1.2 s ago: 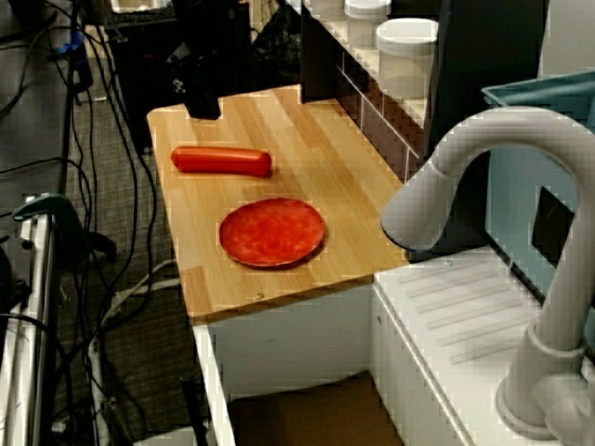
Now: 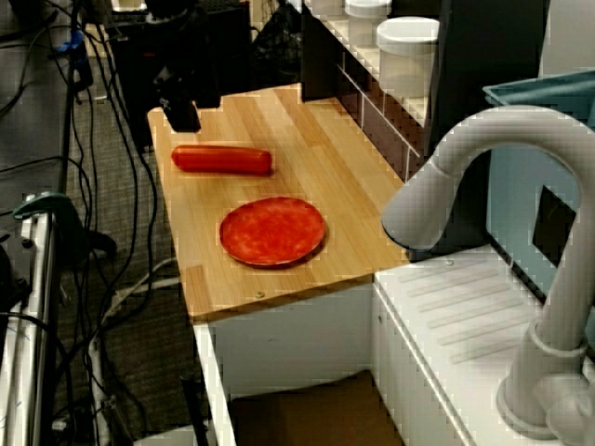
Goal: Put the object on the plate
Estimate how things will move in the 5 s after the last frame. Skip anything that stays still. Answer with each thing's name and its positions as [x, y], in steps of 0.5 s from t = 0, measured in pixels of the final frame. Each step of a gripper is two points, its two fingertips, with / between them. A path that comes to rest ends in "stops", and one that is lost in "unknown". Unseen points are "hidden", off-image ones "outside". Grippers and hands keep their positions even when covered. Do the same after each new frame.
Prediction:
red toy sausage: [221, 161] [221, 161] [221, 162] [222, 167] [222, 170] [227, 172] [232, 175] [246, 182] [267, 193] [281, 203] [277, 209]
black robot gripper: [187, 131]/[208, 107] [193, 153]/[211, 128] [195, 172]/[212, 146] [196, 182]/[212, 157] [204, 188]/[217, 164] [207, 189]/[222, 166] [210, 190]/[227, 168] [223, 197]/[241, 175] [242, 207]/[261, 185] [256, 217]/[276, 194] [250, 222]/[273, 196]

